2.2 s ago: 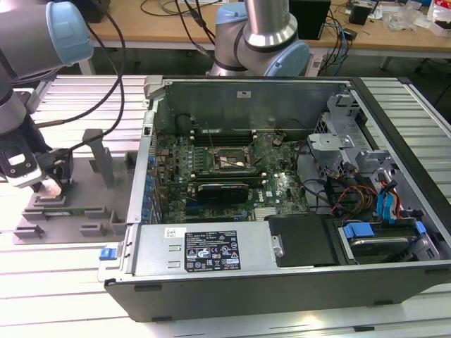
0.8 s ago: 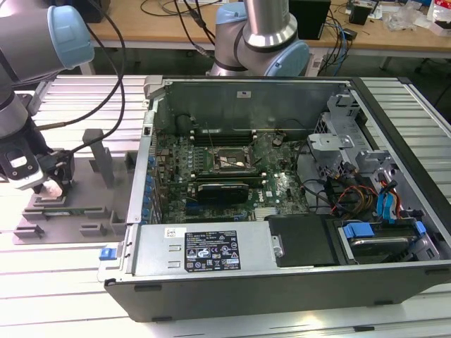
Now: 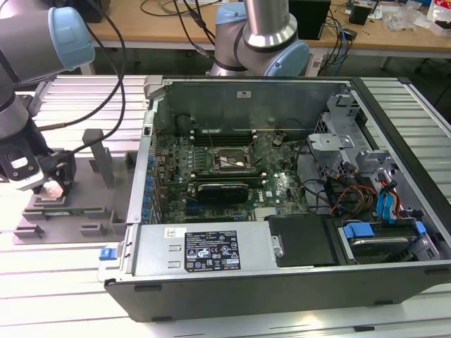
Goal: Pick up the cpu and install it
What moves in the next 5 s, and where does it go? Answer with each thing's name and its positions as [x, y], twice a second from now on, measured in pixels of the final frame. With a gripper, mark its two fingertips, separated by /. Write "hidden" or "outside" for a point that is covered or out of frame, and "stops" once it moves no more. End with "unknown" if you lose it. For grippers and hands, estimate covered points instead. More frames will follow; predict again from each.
square silver CPU: [51, 191] [51, 191] [51, 191] [51, 191] [51, 191] [51, 190] [48, 187] [45, 182] [41, 177] [39, 174] [36, 171]
gripper: [72, 192]/[45, 193] [71, 192]/[45, 193] [71, 192]/[45, 194] [71, 192]/[45, 194] [71, 192]/[45, 194] [70, 193]/[47, 194] [68, 191]/[45, 192] [64, 185]/[40, 186] [61, 180]/[37, 181] [60, 178]/[35, 179] [58, 175]/[33, 176]

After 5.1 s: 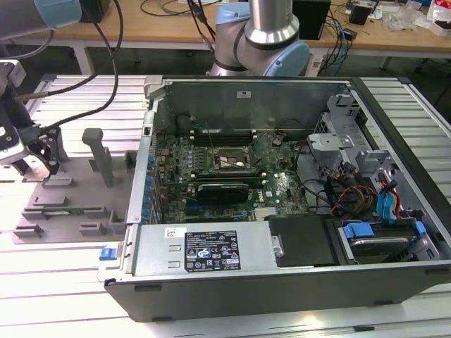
square silver CPU: [36, 170] [34, 167] [32, 163] [30, 159] [27, 155] [24, 151] [20, 145] [16, 139] [11, 132] [8, 127] [5, 121]
gripper: [58, 174]/[33, 176] [56, 171]/[31, 172] [54, 167]/[29, 169] [53, 164]/[27, 165] [50, 159]/[24, 160] [48, 156]/[21, 157] [45, 151]/[18, 153] [41, 144]/[13, 145] [37, 137]/[8, 138] [34, 132]/[5, 133] [31, 126]/[1, 127]

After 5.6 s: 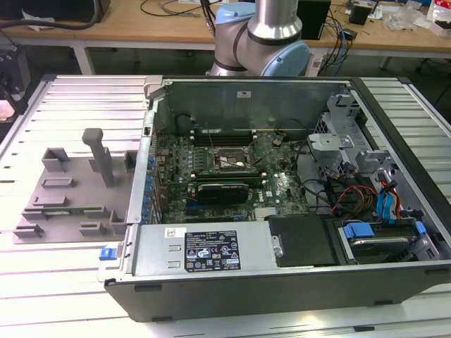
square silver CPU: [1, 111] [0, 104] [0, 98] [0, 97] [9, 96] [23, 96] [40, 96] [53, 96] [66, 96] [79, 96] [92, 96]
gripper: [26, 118]/outside [22, 111]/outside [17, 104]/outside [18, 103]/outside [32, 103]/[0, 104] [49, 103]/[18, 104] [65, 103]/[33, 104] [79, 103]/[48, 104] [91, 102]/[60, 103] [101, 102]/[70, 103] [113, 102]/[83, 103]

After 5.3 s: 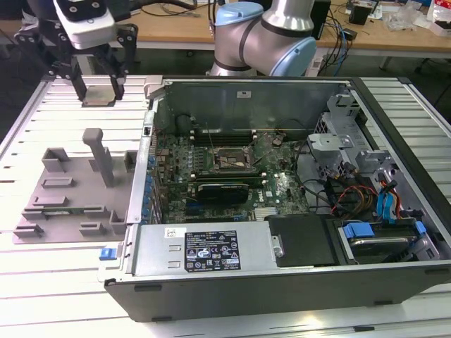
square silver CPU: [99, 96] [112, 96] [125, 95] [138, 95] [151, 95] [160, 95] [170, 95] [180, 95] [188, 95] [200, 95] [211, 95]
gripper: [120, 102]/[90, 103] [131, 102]/[100, 103] [144, 102]/[114, 102] [157, 101]/[128, 102] [167, 101]/[137, 102] [178, 101]/[149, 102] [186, 101]/[157, 102] [196, 101]/[167, 102] [205, 101]/[177, 102] [216, 100]/[187, 101] [226, 100]/[198, 101]

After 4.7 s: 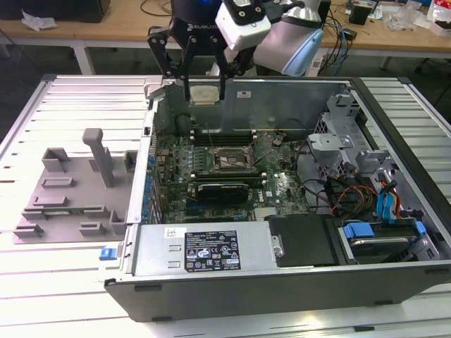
square silver CPU: [204, 95] [216, 95] [226, 97] [228, 101] [232, 108] [236, 114] [239, 120] [240, 123] [240, 124] [240, 126] [237, 125]
gripper: [220, 100]/[192, 101] [231, 100]/[202, 101] [240, 101]/[212, 102] [240, 104]/[212, 105] [246, 113]/[219, 114] [249, 119]/[223, 120] [252, 124]/[226, 125] [252, 126]/[227, 127] [252, 126]/[227, 128] [251, 130]/[226, 131] [248, 127]/[224, 128]

